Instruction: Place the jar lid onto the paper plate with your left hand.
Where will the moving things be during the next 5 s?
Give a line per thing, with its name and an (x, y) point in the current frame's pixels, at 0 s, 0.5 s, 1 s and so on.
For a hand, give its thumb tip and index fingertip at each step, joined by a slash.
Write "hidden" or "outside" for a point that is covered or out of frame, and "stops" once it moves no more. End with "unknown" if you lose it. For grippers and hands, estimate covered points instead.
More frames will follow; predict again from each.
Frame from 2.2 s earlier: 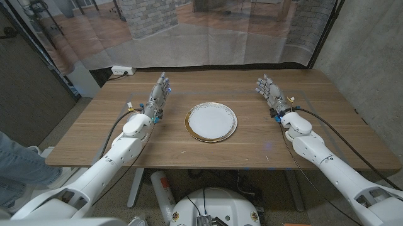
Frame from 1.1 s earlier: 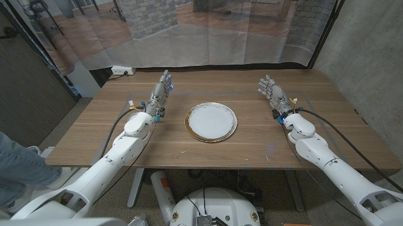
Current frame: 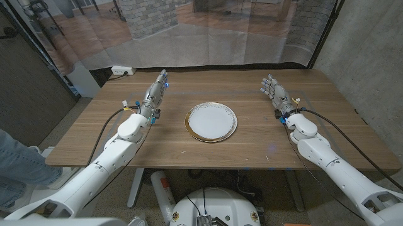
left robot hand: (164, 70)/(166, 73) (161, 71)/(164, 73) (159, 72)/(161, 73) (158, 73)/(157, 73) (155, 74)/(154, 72) (154, 77)/(151, 73) (152, 79)/(147, 74) (150, 81)/(143, 76) (149, 83)/(140, 78) (147, 86)/(138, 79) (145, 88)/(134, 80)

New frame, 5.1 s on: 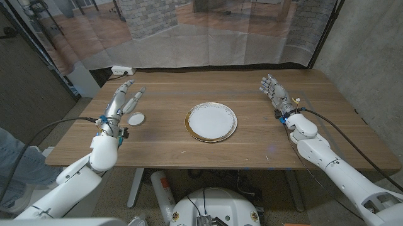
left robot hand: (145, 89)/(133, 80) (142, 90)/(129, 81) (140, 91)/(125, 81) (138, 93)/(123, 82) (136, 94)/(120, 83) (136, 95)/(120, 83) (137, 97)/(120, 83) (139, 99)/(122, 84) (142, 102)/(125, 87) (144, 105)/(127, 90) (146, 108)/(130, 93)

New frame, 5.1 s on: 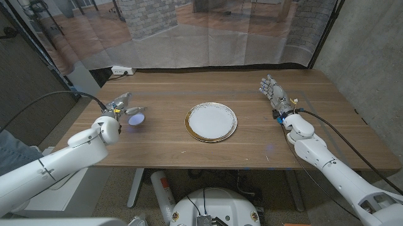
left robot hand: (146, 109)/(130, 94) (149, 112)/(133, 99) (151, 115)/(136, 103) (152, 116)/(139, 105) (152, 116)/(138, 106) (150, 118)/(137, 107) (150, 119)/(137, 108) (151, 120)/(139, 110) (152, 122)/(140, 111) (151, 122)/(140, 112) (148, 120)/(140, 112)

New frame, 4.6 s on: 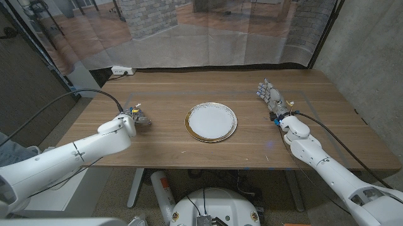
left robot hand: (151, 122)/(140, 112) (147, 120)/(140, 112) (145, 119)/(141, 112) (142, 119)/(141, 112) (142, 118)/(142, 111) (143, 117)/(143, 109) (144, 114)/(145, 107) (145, 110)/(147, 103) (147, 106)/(150, 99) (151, 103)/(154, 96) (154, 100)/(157, 94)

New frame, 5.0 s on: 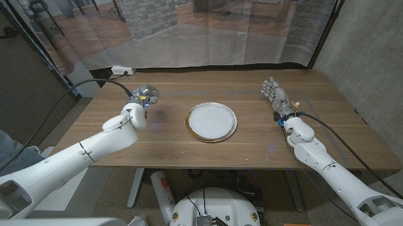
white jar lid: (150, 99) (153, 97) (157, 96) (160, 95) (163, 94) (167, 93) (172, 92) (176, 92) (181, 92) (186, 94) (192, 96)
left robot hand: (154, 100)/(157, 94) (158, 99)/(161, 92) (161, 98)/(164, 90) (164, 96)/(167, 89) (168, 96)/(171, 88) (172, 95)/(176, 88) (176, 94)/(181, 87) (180, 94)/(185, 88) (184, 95)/(191, 89) (189, 96)/(196, 90) (195, 98)/(201, 93)

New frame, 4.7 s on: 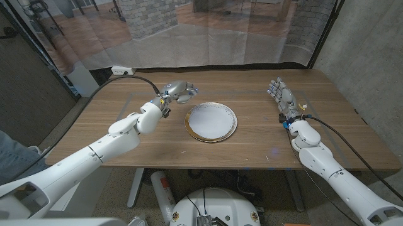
white jar lid: (188, 94) (194, 97) (200, 99) (205, 102) (208, 105) (210, 108) (211, 111) (210, 112) (209, 114) stops
left robot hand: (191, 96)/(198, 91) (197, 99)/(203, 94) (202, 102)/(209, 97) (206, 105)/(214, 100) (210, 108)/(217, 104) (211, 111)/(219, 107) (212, 114)/(219, 110) (211, 115)/(218, 111) (213, 115)/(218, 112) stops

